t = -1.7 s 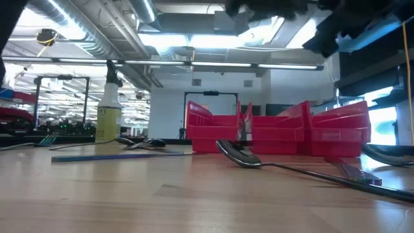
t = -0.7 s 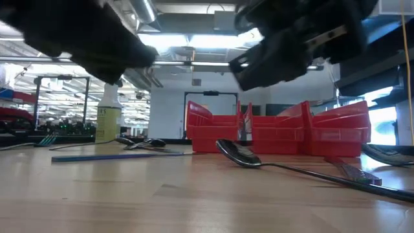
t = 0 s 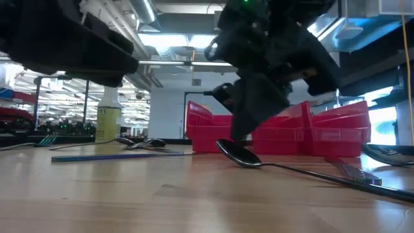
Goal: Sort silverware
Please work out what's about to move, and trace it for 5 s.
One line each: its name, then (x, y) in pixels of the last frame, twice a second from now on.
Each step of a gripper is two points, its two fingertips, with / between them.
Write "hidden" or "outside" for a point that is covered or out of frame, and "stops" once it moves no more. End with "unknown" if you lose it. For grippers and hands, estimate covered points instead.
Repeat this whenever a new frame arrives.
dark metal spoon: (304, 172) (243, 137) (227, 122) (230, 120) (249, 137) (273, 159) (298, 181) (303, 185) (287, 173) (261, 152) (234, 131)
robot's left gripper: (135, 65)/(135, 65) (157, 68)/(157, 68) (174, 86)/(174, 86) (162, 74)/(162, 74) (139, 69)/(139, 69) (125, 73)/(125, 73) (124, 75)/(124, 75) (125, 75)/(125, 75) (126, 74)/(126, 74) (125, 76)/(125, 76) (124, 80)/(124, 80)
robot's right gripper: (233, 128)/(233, 128) (248, 148)/(248, 148) (270, 153)/(269, 153) (290, 155)/(290, 155) (260, 150)/(260, 150) (252, 132)/(252, 132) (243, 114)/(243, 114) (247, 128)/(247, 128) (247, 134)/(247, 134) (245, 152)/(245, 152) (271, 159)/(271, 159)

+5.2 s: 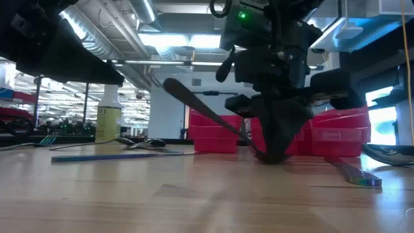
dark metal spoon: (224, 123) (232, 134) (224, 137) (224, 137) (219, 135) stops
robot's left gripper: (124, 80)/(124, 80) (118, 77)/(118, 77) (111, 87)/(111, 87) (122, 103)/(132, 83) (134, 122)/(159, 82) (149, 124)/(177, 83) (166, 149)/(200, 105) (172, 144)/(201, 106) (176, 139)/(199, 108) (183, 129)/(192, 117) (184, 133)/(193, 123)
robot's right gripper: (276, 156)/(276, 156) (277, 148)/(277, 148) (275, 155)/(275, 155) (274, 155)/(274, 155) (271, 155)/(271, 155) (267, 155)/(267, 155) stops

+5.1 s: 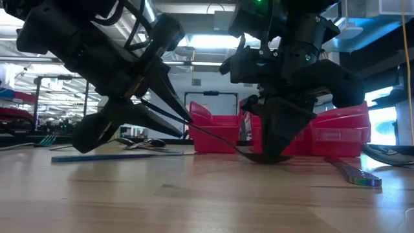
dark metal spoon: (215, 135) (216, 134) (219, 134) (219, 135) (219, 135) (219, 135) (222, 135) (223, 132) (221, 134) stops
robot's left gripper: (184, 134)/(192, 123) (190, 128)/(197, 119) (192, 125)/(193, 123) (191, 126)/(193, 125) (184, 136)/(198, 118) (184, 137)/(199, 117) (192, 130)/(196, 124) (198, 122)/(203, 116) (197, 124)/(204, 114) (185, 139)/(203, 117) (188, 138)/(203, 120)

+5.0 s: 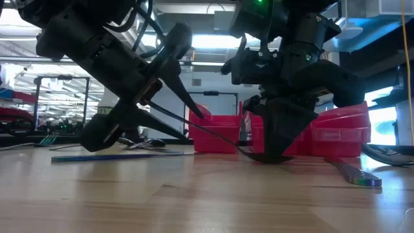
dark metal spoon: (221, 136) (221, 136) (223, 135) (223, 131) (217, 87) (216, 50) (230, 42) (264, 52) (263, 61) (263, 64) (256, 60)
robot's left gripper: (188, 138)/(203, 120) (194, 131)/(199, 125) (198, 126)/(198, 126) (203, 118)/(203, 118) (210, 86)/(210, 86) (212, 44)/(212, 44) (234, 44)/(234, 44) (271, 54)/(271, 54) (265, 62)/(265, 62) (257, 61)/(257, 61) (252, 55)/(252, 55)
robot's right gripper: (270, 156)/(270, 156) (270, 156)/(270, 156) (270, 156)/(270, 156) (245, 85)/(243, 87) outside/(240, 5) outside outside outside outside outside outside

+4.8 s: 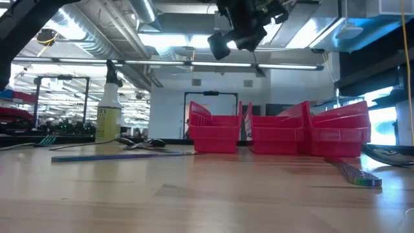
dark metal spoon: (254, 52) (260, 72) (256, 104) hidden hidden hidden hidden hidden hidden hidden hidden
robot's left gripper: (251, 49)/(251, 49) (257, 68)/(257, 68) (253, 95)/(253, 95) (253, 99)/(255, 98) (259, 100)/(270, 97) (276, 96)/(287, 94) (278, 121)/(293, 122) (252, 164)/(269, 168) (251, 164)/(269, 167) (258, 163)/(270, 168) (259, 167)/(259, 167)
robot's right gripper: outside outside outside outside outside outside outside/(373, 10) (389, 13)/(359, 25) (306, 73)/(301, 75) (337, 72)/(337, 72) (356, 106)/(356, 106)

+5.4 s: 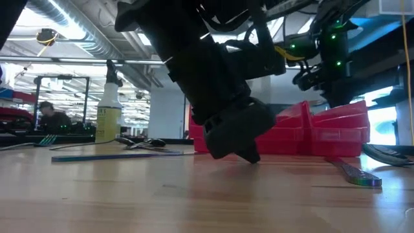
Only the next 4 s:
red plastic bin: (215, 130) (201, 130) (183, 130) stops
red plastic bin: (276, 131) (251, 131) (231, 130) stops
red plastic bin: (335, 131) (307, 131) (287, 131) stops
robot's left gripper: (249, 166)/(249, 166) (244, 166)/(244, 166) (242, 157)/(242, 157) (315, 53)/(315, 53) outside outside outside outside (336, 37)/(336, 37)
robot's right gripper: (340, 120)/(340, 120) (313, 119)/(313, 119) (302, 114)/(302, 114) (298, 63)/(298, 63) (329, 63)/(329, 63) (342, 71)/(339, 72) (327, 140)/(327, 140) (343, 152)/(343, 152) (340, 146)/(340, 146)

